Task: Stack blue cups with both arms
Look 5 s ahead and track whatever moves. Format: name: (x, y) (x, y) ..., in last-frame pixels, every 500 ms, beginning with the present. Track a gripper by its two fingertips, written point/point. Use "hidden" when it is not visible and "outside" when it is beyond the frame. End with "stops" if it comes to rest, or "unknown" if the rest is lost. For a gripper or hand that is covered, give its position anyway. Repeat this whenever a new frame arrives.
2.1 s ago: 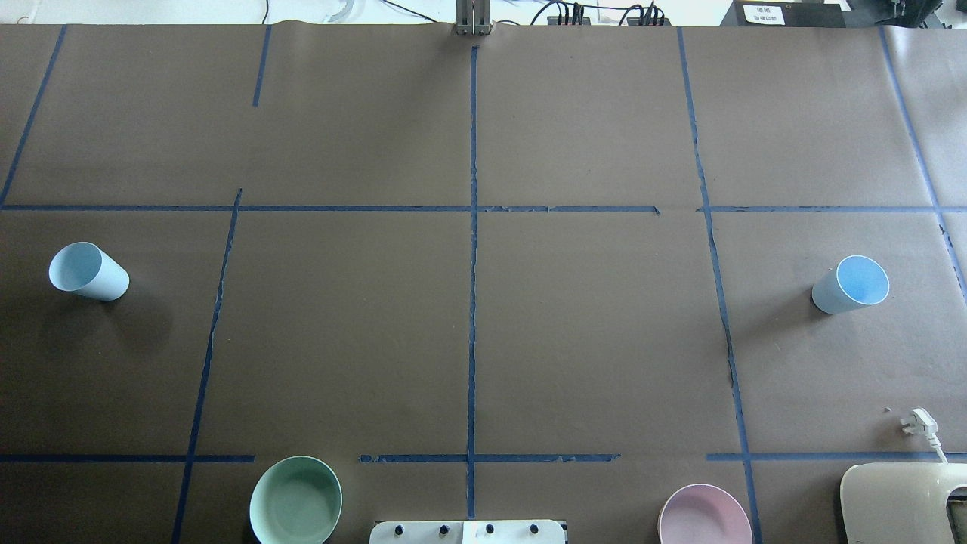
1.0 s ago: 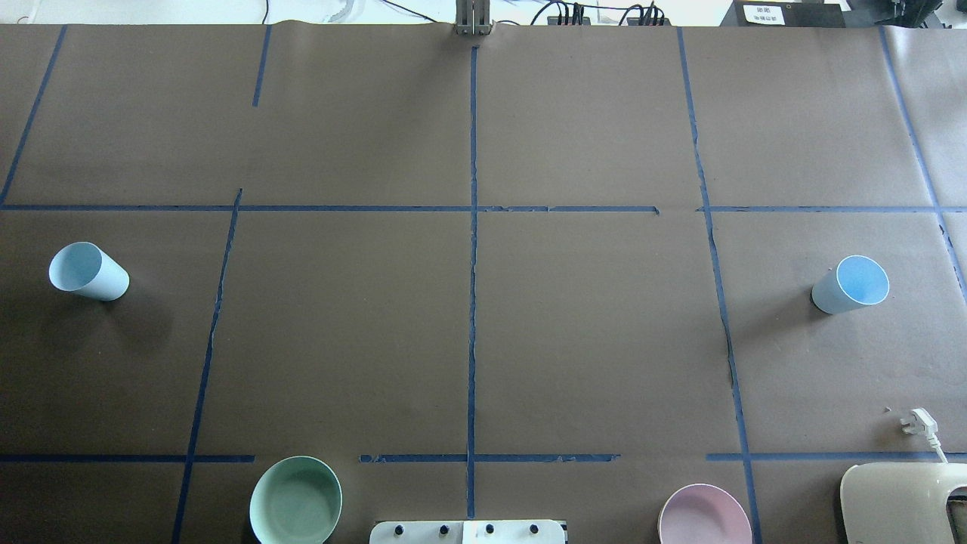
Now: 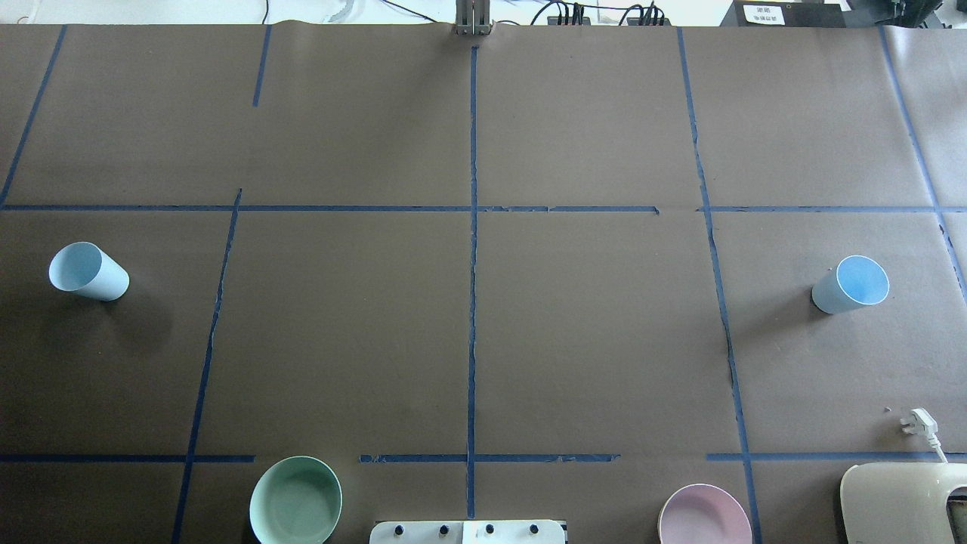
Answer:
pale blue cup: (89, 272) (89, 272) (89, 272) (89, 272) (89, 272) (89, 272) (93, 269) (123, 248) (235, 238) (376, 269) (456, 277)
robot's left gripper: outside outside outside/(27, 234) (16, 263)/(73, 256) (29, 276)/(86, 270) (36, 285)/(88, 280) (68, 285)/(76, 284) (101, 256)/(104, 256) (206, 235)/(209, 235) (356, 281)/(359, 281) (437, 286)/(439, 285)

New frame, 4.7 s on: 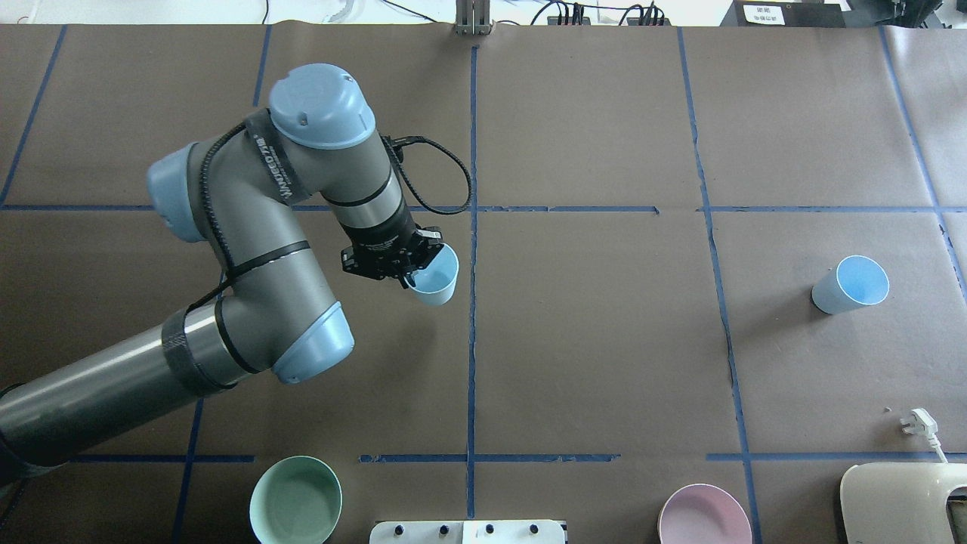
pale blue cup: (432, 274) (469, 280) stops
blue cup: (851, 284) (851, 284) (851, 284) (851, 284) (851, 284) (851, 284) (851, 284) (850, 284) (847, 281) (828, 251) (725, 195)
robot's left gripper: (404, 283)/(406, 282) (449, 287)/(451, 287) (449, 287)/(452, 286) (435, 290)/(463, 283) (424, 287)/(483, 273) (384, 277)/(449, 260) (326, 264)/(396, 247) (241, 224)/(316, 211) (126, 181)/(203, 177) (23, 179)/(98, 186) outside/(1, 191)
robot's right gripper: outside outside outside outside outside (919, 244)/outside (865, 271)/(918, 273) (853, 282)/(903, 284) (863, 284)/(870, 284) (850, 258)/(852, 258) (754, 192)/(756, 193)

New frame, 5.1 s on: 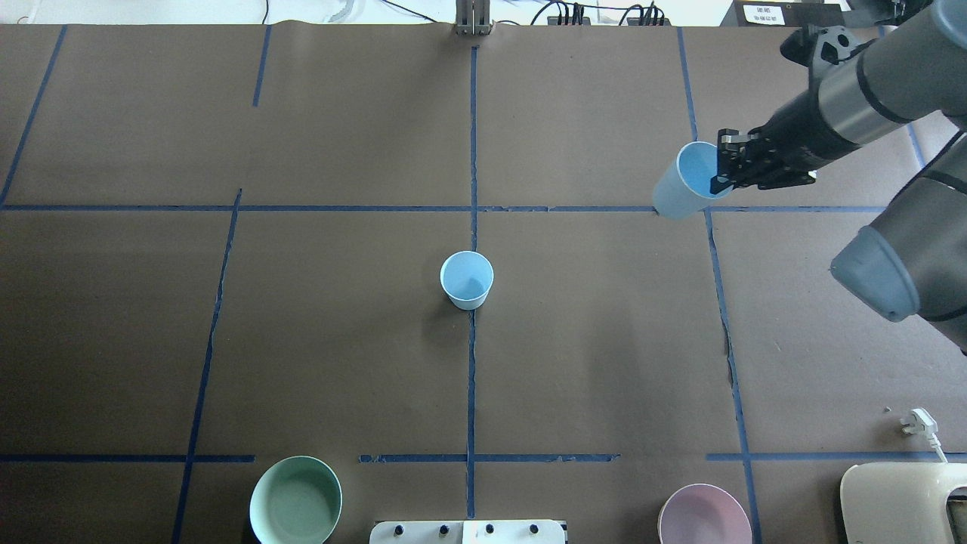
blue cup: (691, 178) (574, 222) (493, 250) (463, 259) (462, 259) (461, 260) (464, 272) stops
robot's right gripper: (710, 189)/(712, 190) (585, 224)/(587, 224) (512, 264)/(514, 265) (483, 260)/(485, 260) (481, 259)/(483, 260) (485, 261)/(488, 262) (466, 256)/(509, 265) (469, 238)/(534, 251) (554, 215)/(624, 221) (647, 202)/(716, 198) (796, 188)/(862, 176)

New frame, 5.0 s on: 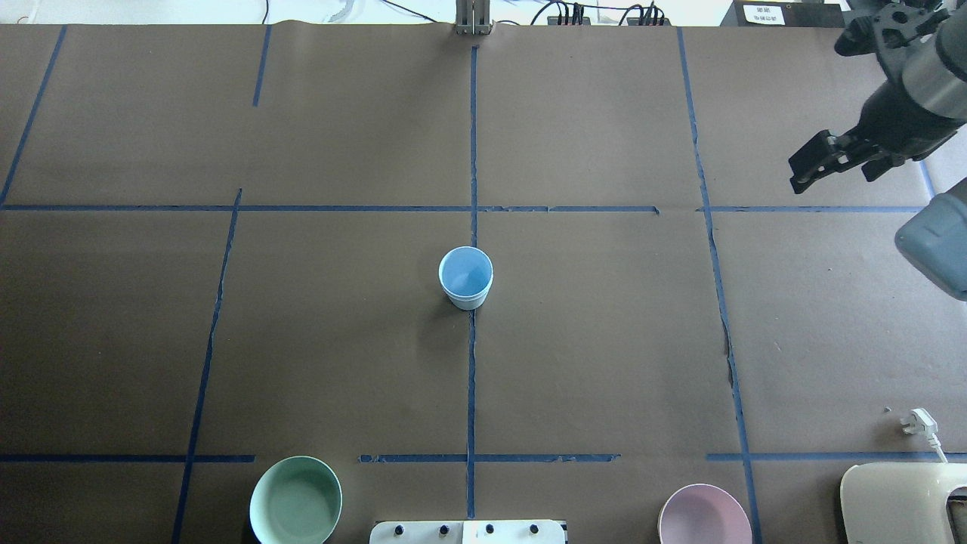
robot's right gripper: (798, 188)/(864, 176) (934, 202)/outside outside outside outside outside outside outside stops

